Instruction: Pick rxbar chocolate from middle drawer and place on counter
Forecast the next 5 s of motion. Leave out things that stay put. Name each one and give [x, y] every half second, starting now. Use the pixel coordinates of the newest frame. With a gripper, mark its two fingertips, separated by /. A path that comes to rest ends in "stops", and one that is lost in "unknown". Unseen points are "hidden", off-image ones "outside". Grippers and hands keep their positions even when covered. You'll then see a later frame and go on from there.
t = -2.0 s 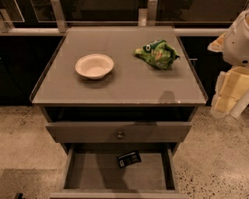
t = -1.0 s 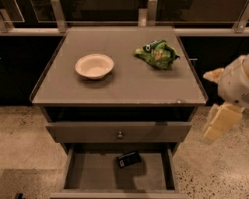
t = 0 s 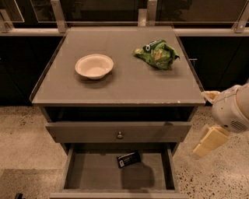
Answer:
robot gripper: [201, 94]/[193, 157] [199, 118]/[184, 175] [190, 131]/[173, 183] [185, 138]/[165, 187] [182, 145]/[156, 190] [180, 143]/[156, 189] [175, 145]/[152, 190] [163, 151]/[142, 195] [157, 155]/[138, 197] [155, 155]/[135, 196] [146, 153]/[127, 192]

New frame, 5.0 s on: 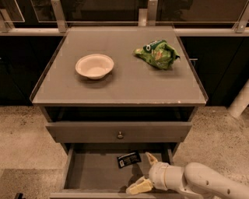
robot gripper: [146, 153]/[127, 192] [143, 152]/[124, 190] [140, 152]/[122, 189] [138, 145]/[121, 183] [138, 142]/[121, 179] [135, 142]/[120, 179] [133, 142]/[119, 178] [131, 142]/[117, 178] [130, 143]/[118, 179] [130, 145]/[119, 180] [131, 147]/[119, 180]

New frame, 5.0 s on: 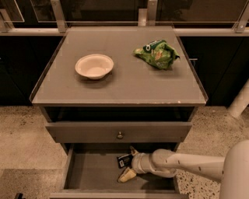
black rxbar chocolate bar: [129, 159] [127, 161] [125, 163] [123, 166] stops
robot gripper: [131, 147]/[119, 180] [127, 149]/[119, 179] [125, 152]/[118, 177] [122, 157]/[120, 165] [120, 160]/[120, 162] [120, 161]/[120, 164] [119, 161]/[119, 164] [121, 158]/[119, 169] [127, 147]/[118, 182] [129, 148]/[118, 183] [127, 150]/[117, 182]

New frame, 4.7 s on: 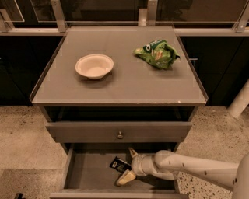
black rxbar chocolate bar: [123, 168] [123, 168] [123, 167] [123, 166] [122, 167] [123, 169] [129, 168] [134, 163] [137, 158] [139, 155] [142, 152]
robot gripper: [129, 148]/[118, 184] [126, 152]/[116, 181] [123, 156]/[117, 175] [121, 159]/[118, 170] [121, 160]/[118, 171] [123, 161]/[118, 173] [129, 160]/[124, 172] [135, 155]/[129, 169] [137, 149]/[132, 164] [138, 146]/[133, 161] [140, 142]/[135, 159]

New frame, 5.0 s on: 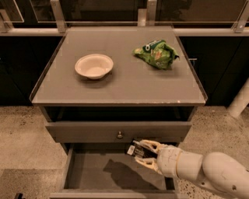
black rxbar chocolate bar: [142, 152] [146, 148] [150, 144] [149, 133] [142, 109] [134, 87] [128, 81] [126, 80] [125, 82] [125, 89] [124, 93]
robot gripper: [140, 142]/[135, 159] [143, 137]/[139, 155] [146, 133]/[142, 150] [143, 122]/[141, 141] [137, 98]/[135, 119] [129, 75]/[128, 97] [123, 71]/[122, 90] [121, 70]/[120, 88] [120, 72]/[120, 90] [120, 72]/[120, 94] [124, 61]/[123, 103]

